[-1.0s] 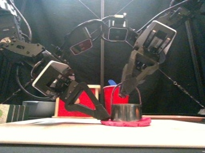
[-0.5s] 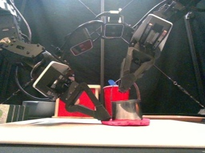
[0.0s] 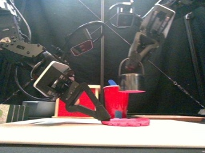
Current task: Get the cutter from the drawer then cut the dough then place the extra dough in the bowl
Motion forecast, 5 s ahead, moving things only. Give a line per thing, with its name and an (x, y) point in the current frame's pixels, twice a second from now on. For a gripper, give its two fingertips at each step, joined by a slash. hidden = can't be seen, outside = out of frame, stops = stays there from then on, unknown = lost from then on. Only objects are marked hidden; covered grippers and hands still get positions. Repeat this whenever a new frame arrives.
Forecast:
metal round cutter with handle: (132, 77) (159, 94) (167, 106) (168, 108) stops
pink dough: (126, 122) (113, 121) (111, 121) (111, 121) (111, 121) (111, 121) (111, 122) (111, 122) (116, 105) (101, 73) (79, 80)
robot's left gripper: (94, 110)/(92, 111) (85, 106)/(82, 106) (87, 100)/(85, 99) (90, 96)/(90, 94) (92, 101)/(91, 100) (95, 110)/(94, 111) (94, 114)/(94, 115) (94, 116)/(93, 117) (97, 105)/(97, 105) (92, 61)/(92, 58) (65, 58)/(67, 56)
robot's right gripper: (131, 61)/(128, 66) (161, 79)/(158, 83) (164, 83)/(158, 89) (155, 74)/(148, 85) (153, 79)/(147, 90) (156, 82)/(149, 93) (157, 82)/(149, 93) (155, 81)/(147, 92) stops

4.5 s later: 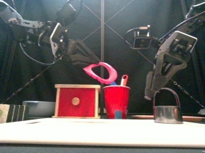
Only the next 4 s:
pink dough: (101, 73) (79, 80) (57, 86) (44, 90) hidden hidden hidden hidden hidden
robot's left gripper: (92, 61)/(92, 58) (65, 58)/(67, 56) (43, 68)/(45, 66) (42, 87)/(44, 86) (45, 92)/(47, 93) (44, 88)/(48, 87) (57, 68)/(59, 64) (64, 44)/(61, 36) (58, 52)/(54, 46)
robot's right gripper: (155, 81)/(148, 93) (154, 82)/(147, 93) (153, 82)/(146, 93) (149, 81)/(143, 92) (149, 83)/(143, 93) (148, 85)/(143, 95) (130, 72)/(127, 83) (114, 55)/(113, 68) (111, 54)/(111, 67)

